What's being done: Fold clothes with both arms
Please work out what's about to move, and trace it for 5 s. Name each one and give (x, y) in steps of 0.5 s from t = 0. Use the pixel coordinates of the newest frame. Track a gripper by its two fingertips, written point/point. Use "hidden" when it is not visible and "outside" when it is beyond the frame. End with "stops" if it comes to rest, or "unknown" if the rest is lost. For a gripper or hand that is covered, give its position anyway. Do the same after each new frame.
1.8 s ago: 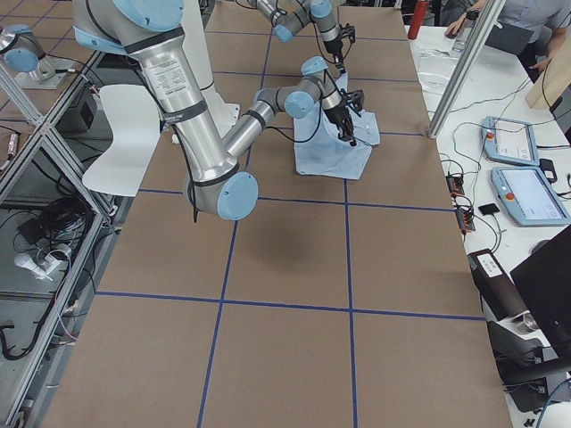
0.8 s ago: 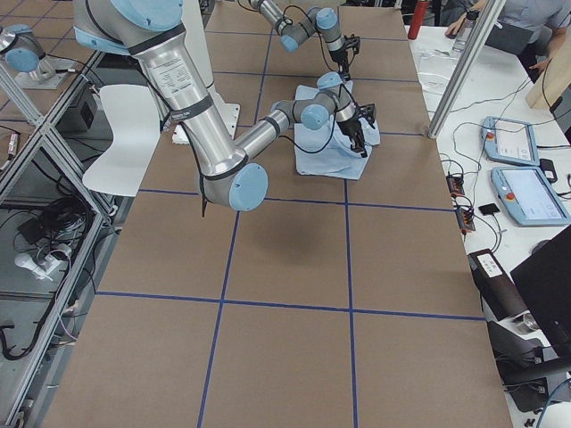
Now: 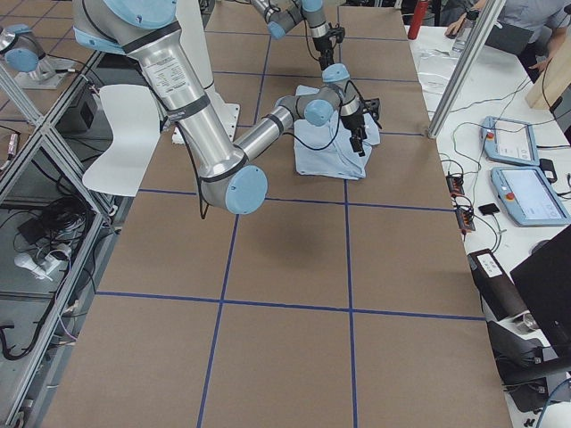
light blue shirt: (334, 133) (334, 133) (334, 133) (334, 133) (334, 133) (334, 133) (334, 130) (339, 122) (347, 112) (350, 108) (351, 109)
robot's left gripper: (331, 67)/(327, 77) (308, 76)/(305, 85) (303, 82)/(302, 90) (300, 87)/(300, 94) (300, 89)/(299, 95) (297, 94)/(297, 95) (303, 87)/(303, 87) (330, 69)/(330, 69) (369, 71)/(369, 71) (389, 73)/(389, 75) (384, 58)/(380, 69)
robot's right gripper: (365, 140)/(363, 156) (363, 138)/(361, 154) (363, 137)/(361, 154) (362, 137)/(360, 153) (362, 136)/(360, 153) (362, 137)/(360, 153) (362, 136)/(360, 153) (359, 135)/(357, 151) (355, 130)/(353, 146) (349, 122)/(346, 139) (335, 113)/(329, 129)

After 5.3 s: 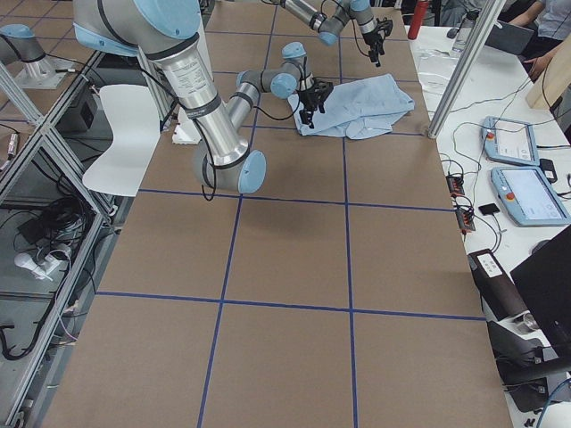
light blue shirt: (352, 109) (352, 109) (352, 109) (353, 109) (350, 111) (346, 114) (335, 118) (323, 122) stops
robot's right gripper: (322, 114)/(312, 128) (313, 119)/(302, 130) (308, 122)/(298, 132) (307, 126)/(300, 132) (305, 127)/(305, 127) (297, 134)/(297, 134) (272, 133)/(272, 133) (266, 132)/(265, 134) (283, 119)/(277, 131) (308, 111)/(305, 123) (321, 111)/(320, 119)

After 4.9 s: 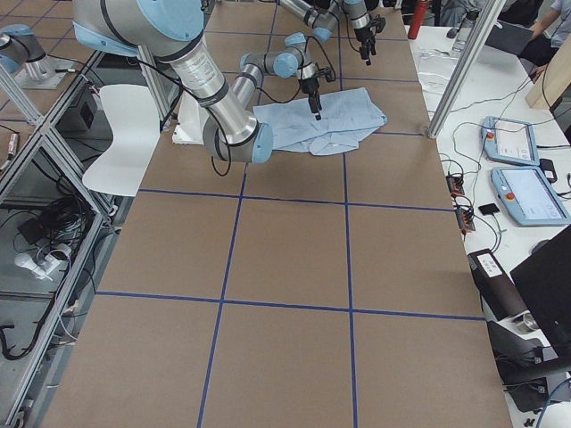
robot's left gripper: (374, 56)/(369, 66) (373, 56)/(368, 66) (373, 56)/(368, 65) (373, 56)/(368, 65) (373, 56)/(368, 65) (372, 56)/(367, 65) (370, 55)/(365, 64) (351, 58)/(349, 64) (313, 72)/(313, 76) (287, 86)/(290, 91) (273, 96)/(277, 101)
robot's right gripper: (319, 111)/(318, 120) (323, 113)/(324, 119) (320, 119)/(322, 124) (319, 122)/(322, 127) (326, 129)/(331, 131) (341, 156)/(349, 158) (346, 150)/(354, 155) (336, 130)/(340, 143) stops

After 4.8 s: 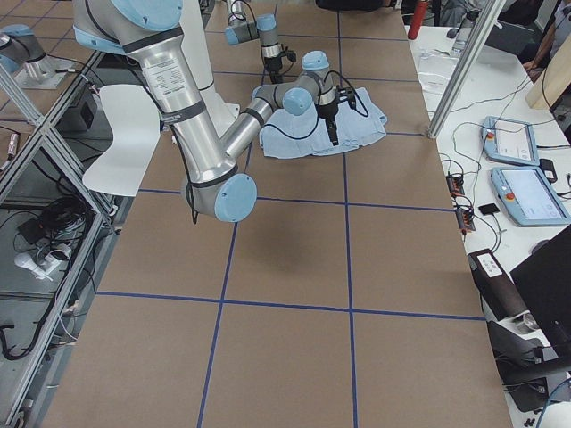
robot's left gripper: (278, 93)/(282, 98) (268, 99)/(271, 104) (261, 102)/(263, 107) (260, 105)/(262, 110) (259, 107)/(261, 111) (259, 110)/(260, 111) (263, 108)/(263, 108) (268, 104)/(268, 104) (272, 102)/(272, 102) stops
robot's right gripper: (333, 129)/(336, 145) (333, 129)/(336, 144) (333, 129)/(336, 145) (333, 129)/(336, 145) (333, 129)/(336, 145) (333, 129)/(336, 145) (328, 126)/(326, 142) (306, 120)/(298, 136) (286, 129)/(277, 141) (273, 134)/(264, 143) (265, 137)/(256, 146)

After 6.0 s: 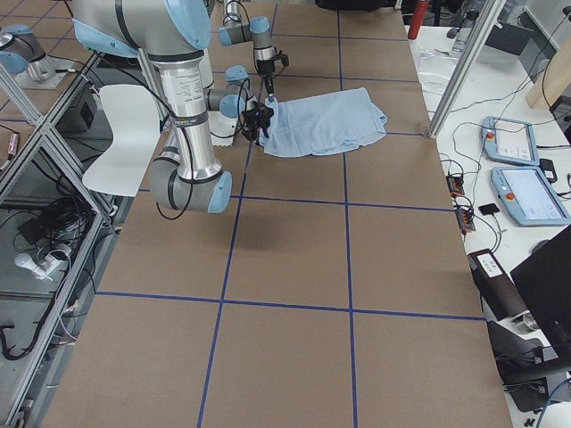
light blue shirt: (322, 123) (322, 123) (322, 123) (322, 123) (322, 123) (322, 123) (323, 123) (324, 123) (320, 122) (308, 119) (302, 118)
robot's left gripper: (272, 102)/(272, 102) (272, 102)/(272, 102) (272, 102)/(272, 102) (272, 102)/(272, 102) (272, 102)/(272, 102) (271, 102)/(272, 102) (271, 102)/(271, 102) (272, 102)/(272, 102) (271, 98)/(271, 98) (261, 78)/(261, 78) (253, 60)/(253, 60)
robot's right gripper: (267, 138)/(259, 145) (271, 136)/(261, 144) (273, 134)/(261, 144) (273, 136)/(261, 145) (272, 137)/(260, 146) (270, 137)/(258, 146) (268, 139)/(259, 146) (266, 139)/(266, 139) (276, 130)/(276, 131) (270, 112)/(270, 112) (259, 101)/(259, 101)

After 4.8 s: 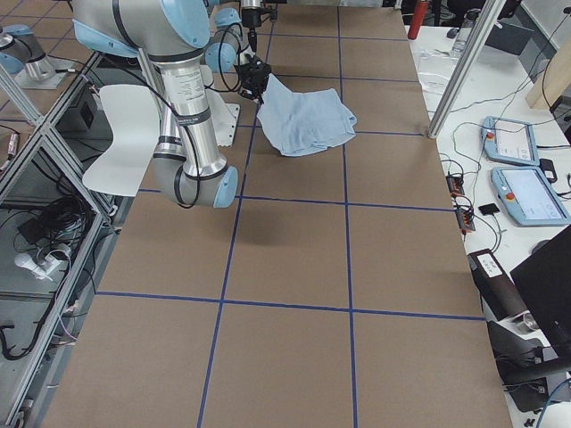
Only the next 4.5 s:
robot's left gripper: (254, 64)/(254, 64) (263, 65)/(263, 65) (291, 68)/(291, 68) (303, 67)/(303, 67) (314, 75)/(314, 75) (323, 86)/(323, 86) (328, 84)/(329, 86) (327, 73)/(328, 82) (322, 68)/(321, 77) (330, 53)/(326, 62)
robot's right gripper: (262, 104)/(262, 105) (265, 98)/(265, 99) (289, 98)/(289, 98) (313, 98)/(313, 98) (329, 104)/(329, 104) (335, 111)/(335, 111) (340, 111)/(339, 112) (347, 98)/(341, 109) (338, 106)/(333, 121) (341, 118)/(340, 133)

